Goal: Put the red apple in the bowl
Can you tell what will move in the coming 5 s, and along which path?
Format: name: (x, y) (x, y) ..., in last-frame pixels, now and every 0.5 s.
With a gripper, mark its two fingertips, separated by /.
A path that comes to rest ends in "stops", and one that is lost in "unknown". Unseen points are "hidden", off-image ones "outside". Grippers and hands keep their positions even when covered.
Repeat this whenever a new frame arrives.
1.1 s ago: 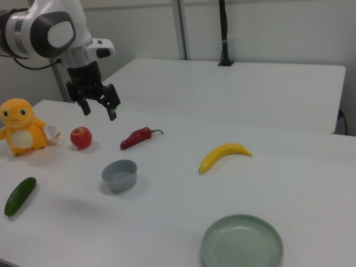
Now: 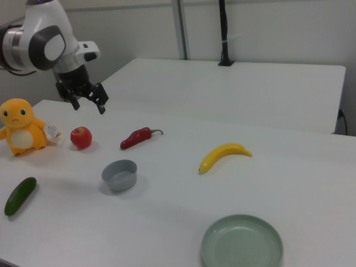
red apple: (81, 137) (81, 137) (81, 137) (81, 137) (81, 137) (81, 137) (81, 137) (82, 137) (84, 130) (86, 120) (91, 124)
gripper: (103, 112)/(79, 109) (87, 117)/(66, 112) (86, 121)/(66, 116) (86, 123)/(66, 118) (87, 128)/(68, 123) (88, 128)/(69, 124) (91, 132)/(72, 129) (90, 134)/(76, 133) (92, 128)/(78, 126) (96, 114)/(81, 112) (97, 122)/(83, 120)

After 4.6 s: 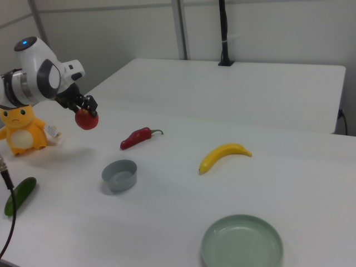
red apple: (87, 118) (91, 126) (96, 133) (100, 140) (104, 150) (108, 160) (114, 165) (119, 169) (124, 172) stops
gripper: (95, 115)/(81, 114) (98, 123)/(83, 121) (107, 130)/(93, 128) (109, 136)/(95, 134) (112, 152)/(97, 150) (118, 159)/(104, 157) (122, 155)/(102, 152) (122, 150)/(103, 147) (111, 144)/(92, 142) (117, 132)/(98, 123) (117, 132)/(97, 123)

